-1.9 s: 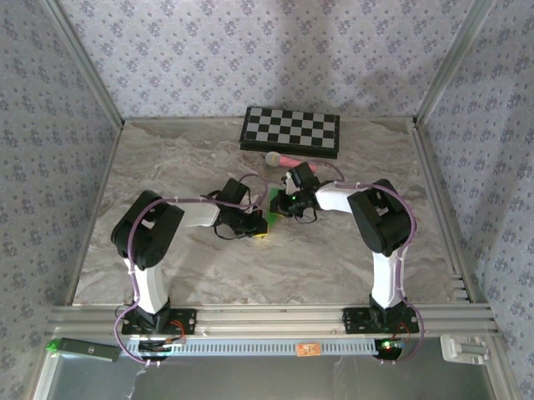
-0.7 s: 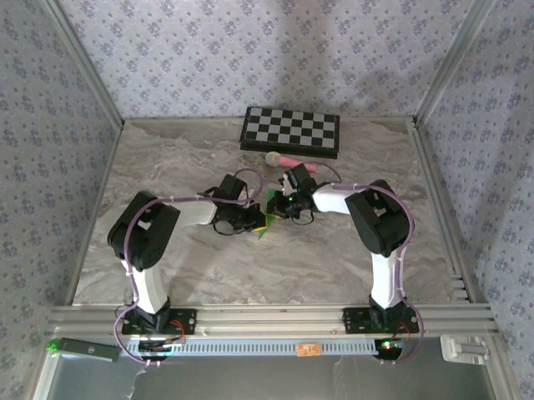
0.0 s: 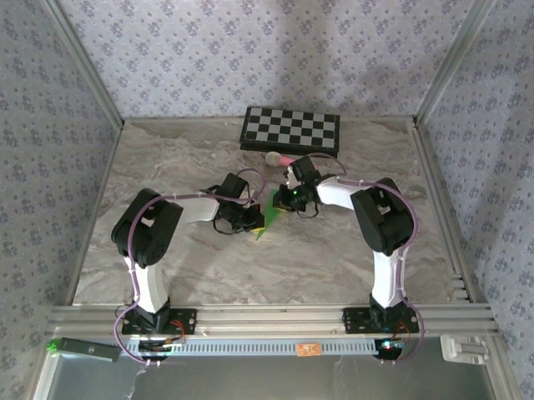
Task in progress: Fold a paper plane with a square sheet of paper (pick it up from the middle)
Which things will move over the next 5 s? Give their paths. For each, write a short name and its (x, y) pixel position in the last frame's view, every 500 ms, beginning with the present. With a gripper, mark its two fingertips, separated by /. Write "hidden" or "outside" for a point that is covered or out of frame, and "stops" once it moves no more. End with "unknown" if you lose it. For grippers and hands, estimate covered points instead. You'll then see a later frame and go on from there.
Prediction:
robot's left gripper: (264, 228)/(264, 228) (263, 228)/(263, 228) (269, 213)/(269, 213) stops
robot's right gripper: (274, 206)/(276, 206) (274, 205)/(276, 205) (274, 205)/(275, 205) (276, 203)/(278, 204) (278, 210)/(279, 211) (285, 205)/(286, 205) (304, 191)/(305, 191) (282, 196)/(283, 196) (297, 194)/(298, 195) (282, 196)/(283, 197) (278, 205)/(279, 206)

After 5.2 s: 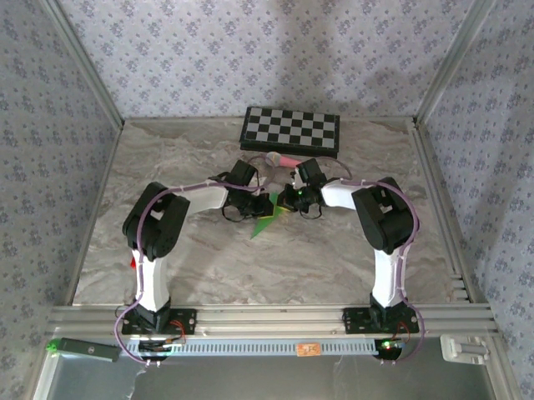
green folded paper: (271, 211) (270, 211) (271, 211) (273, 211) (274, 211) (274, 211) (274, 211) (274, 212) (274, 214) (265, 215) (251, 216)
robot's left gripper: (272, 215)/(273, 215) (269, 223)/(269, 223) (254, 239)/(254, 239) (222, 224)/(232, 220) (184, 208)/(210, 199) (176, 207)/(202, 197) (176, 207)/(203, 197) (176, 207)/(203, 197) (176, 207)/(203, 197) (171, 207)/(197, 195) (176, 210)/(199, 196)
robot's right gripper: (278, 205)/(279, 205) (278, 205)/(278, 205) (277, 205)/(278, 206) (275, 200)/(282, 202) (270, 192)/(290, 194) (267, 204)/(285, 205) (275, 206)/(285, 206) (277, 205)/(283, 206) (278, 207)/(280, 207) (267, 198)/(268, 198) (251, 207)/(253, 207)

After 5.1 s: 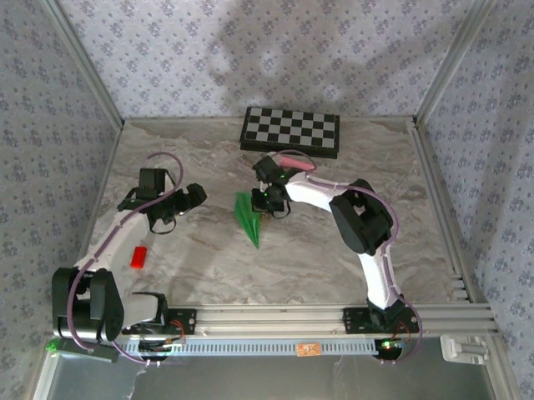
robot's left gripper: (180, 210)/(202, 196) (213, 218)/(231, 208) (229, 215)/(239, 209) (231, 214)/(243, 207) (234, 212)/(241, 207) (237, 212)/(239, 210) (237, 210)/(237, 210) (229, 214)/(229, 214) (225, 209)/(230, 205) (242, 219)/(248, 216) (243, 220)/(250, 217)

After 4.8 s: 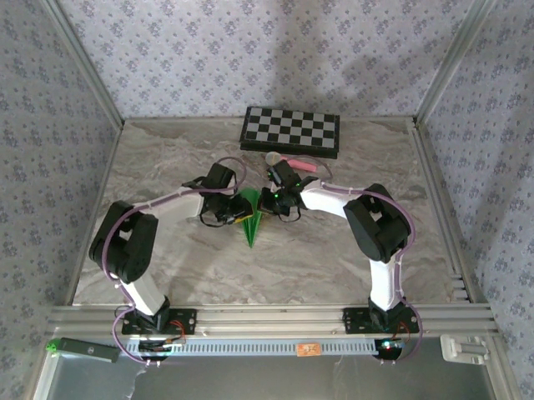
green folded paper: (249, 212) (250, 212) (250, 212) (251, 212) (251, 212) (249, 213) (240, 211) (236, 210) (236, 210) (240, 196) (244, 183)
robot's left gripper: (244, 218)/(251, 215) (244, 222)/(253, 219) (246, 226)/(256, 222) (245, 226)/(258, 222) (246, 225)/(255, 223) (246, 225)/(250, 224) (235, 220)/(237, 220) (231, 220)/(235, 220) (231, 223)/(236, 223) (234, 211)/(237, 210) (242, 197)/(242, 197)
robot's right gripper: (260, 209)/(261, 209) (259, 209)/(260, 209) (258, 208)/(259, 208) (259, 208)/(259, 208) (258, 208)/(259, 208) (257, 207)/(260, 208) (272, 188)/(291, 193) (281, 193)/(301, 197) (281, 193)/(301, 198) (285, 194)/(304, 199) (297, 191)/(317, 198)

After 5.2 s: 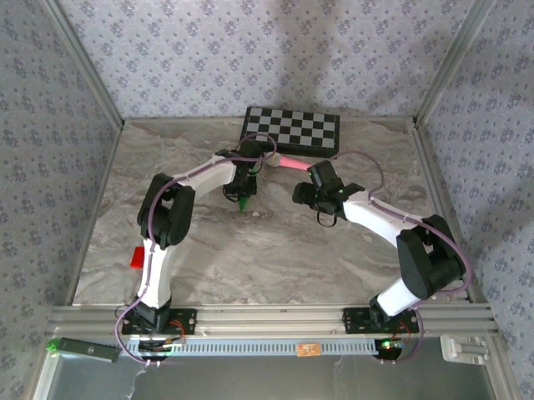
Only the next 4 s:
robot's left gripper: (242, 194)/(244, 194) (240, 195)/(246, 195) (238, 195)/(248, 195) (238, 195)/(249, 195) (236, 181)/(249, 180) (187, 161)/(215, 155) (122, 210)/(151, 195) (132, 211)/(161, 201) (147, 201)/(176, 196)
robot's right gripper: (300, 195)/(319, 201) (301, 195)/(320, 202) (300, 195)/(319, 202) (300, 195)/(319, 202) (300, 195)/(319, 202) (314, 164)/(344, 170) (370, 183)/(399, 194) (365, 187)/(395, 192) (356, 191)/(385, 192)

